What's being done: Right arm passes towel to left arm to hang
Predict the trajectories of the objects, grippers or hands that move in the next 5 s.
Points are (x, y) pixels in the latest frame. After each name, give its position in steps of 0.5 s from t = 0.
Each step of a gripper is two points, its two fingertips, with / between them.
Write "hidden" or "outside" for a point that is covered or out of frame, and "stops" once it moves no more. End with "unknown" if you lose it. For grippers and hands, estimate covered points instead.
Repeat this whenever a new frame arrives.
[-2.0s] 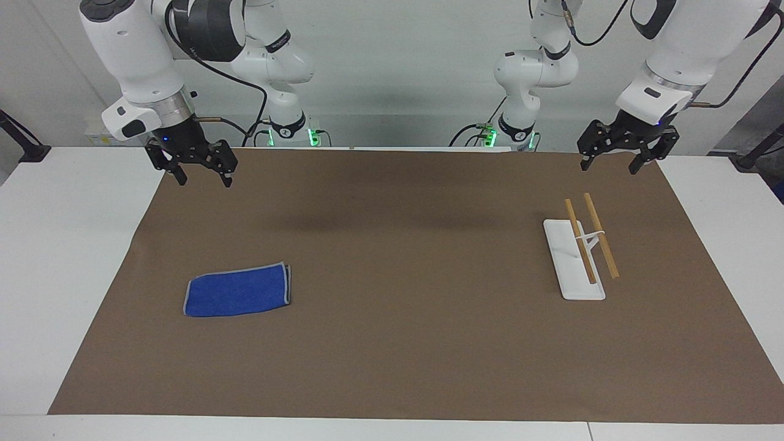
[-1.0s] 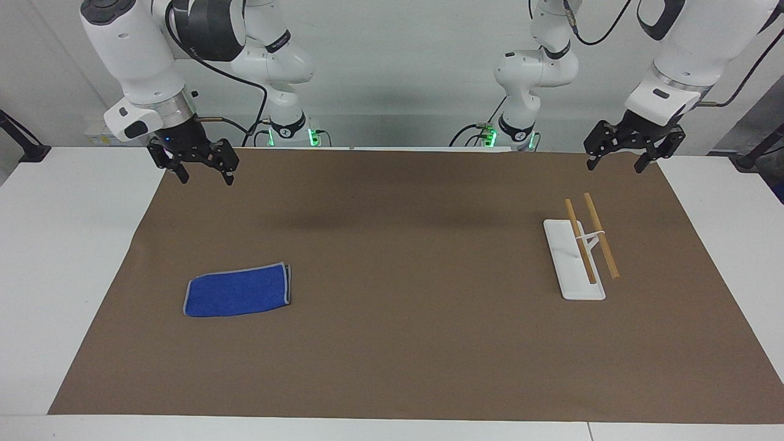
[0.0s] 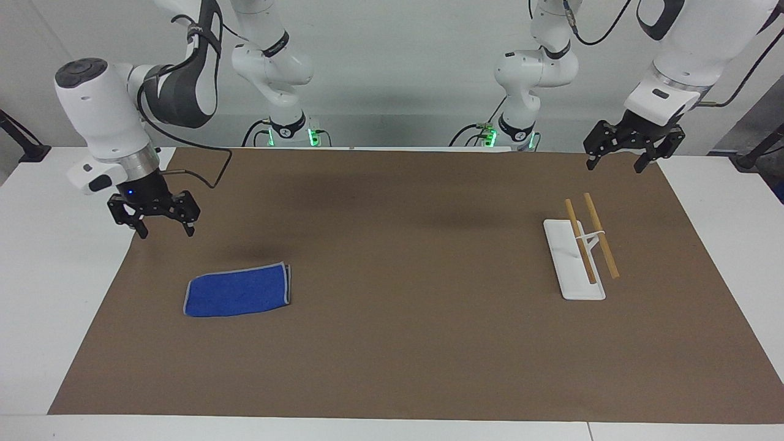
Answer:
blue towel: (238, 290) (238, 290) (238, 290) (238, 290) (238, 290) (238, 290) (232, 294) (234, 293) (219, 279) (221, 252) (271, 222)
robot's left gripper: (593, 167)/(637, 169) (593, 167)/(637, 169) (593, 167)/(637, 169) (593, 167)/(637, 169) (593, 167)/(637, 169) (593, 167)/(637, 169) (592, 167)/(637, 169) (592, 167)/(637, 169) (600, 174)/(645, 175) (598, 175)/(641, 176) (599, 195)/(638, 190)
robot's right gripper: (144, 238)/(188, 236) (156, 270)/(197, 269) (165, 289)/(204, 288) (172, 303)/(209, 301) (173, 305)/(210, 303) (177, 309)/(212, 306) (190, 312)/(200, 311) (196, 309)/(199, 308) (185, 283)/(188, 282) (190, 241)/(194, 241) (253, 212)/(257, 212)

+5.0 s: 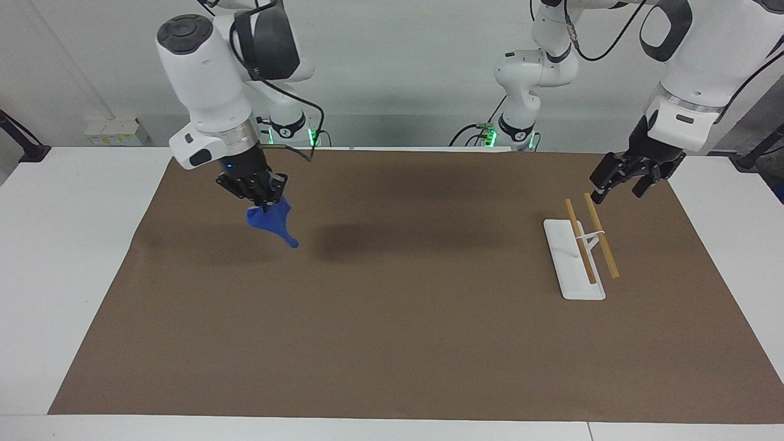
blue towel: (273, 221) (334, 195) (395, 170) (450, 148) (486, 137) (474, 132) (479, 129) (493, 131) (502, 133) (525, 158) (542, 166)
robot's left gripper: (599, 197)/(638, 191) (590, 220)/(619, 208) (548, 217)/(560, 197) (527, 193)/(532, 163) (490, 172)/(501, 143) (480, 153)/(495, 126) (490, 138)/(491, 135) (501, 136)/(502, 135) (521, 145)/(521, 144) (540, 151)/(541, 151) (561, 160)/(562, 160)
robot's right gripper: (258, 211)/(261, 211) (325, 182)/(328, 183) (396, 154)/(399, 154) (452, 126)/(455, 126) (484, 112)/(487, 112) (487, 112)/(490, 112) (487, 113)/(490, 112) (486, 113)/(491, 112) (467, 118)/(496, 108) (427, 158)/(461, 141) (337, 204)/(374, 190)

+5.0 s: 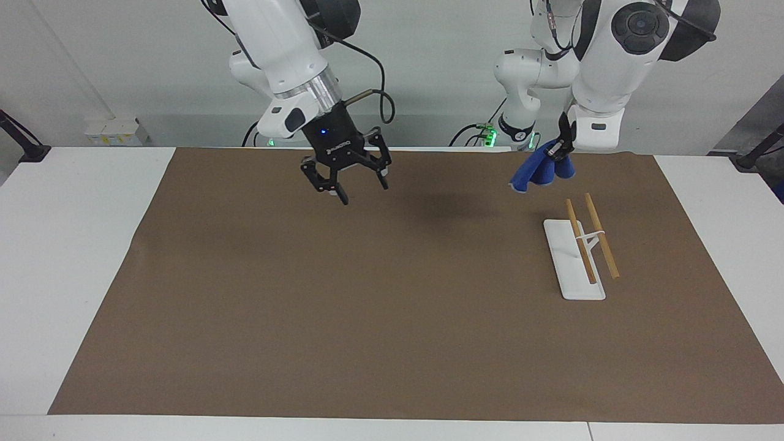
blue towel: (543, 167) (554, 183) (570, 201) (584, 212) (592, 219) (593, 228) (595, 239) (596, 243) (590, 242) stops
robot's left gripper: (562, 161)/(563, 160) (582, 188)/(583, 187) (599, 198)/(600, 197) (613, 206)/(614, 205) (617, 216)/(618, 215) (622, 228)/(623, 227) (627, 242)/(628, 242) (627, 251)/(629, 250) (617, 259)/(645, 245) (607, 251)/(642, 238) (591, 209)/(632, 203)
robot's right gripper: (332, 205)/(370, 192) (252, 205)/(291, 199) (204, 186)/(243, 186) (188, 185)/(227, 186) (170, 197)/(208, 197) (180, 195)/(217, 193) (180, 195)/(223, 192) stops

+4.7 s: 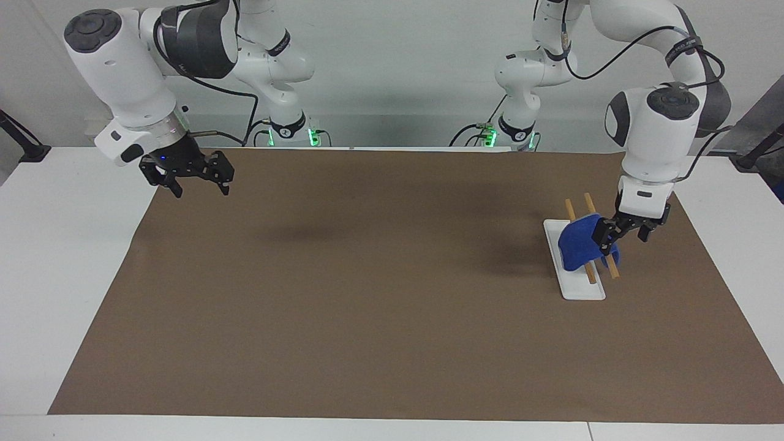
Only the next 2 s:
robot's left gripper: (599, 234)/(637, 225) (589, 188)/(633, 185) (596, 173)/(640, 172) (597, 163)/(641, 163) (595, 164)/(640, 165)

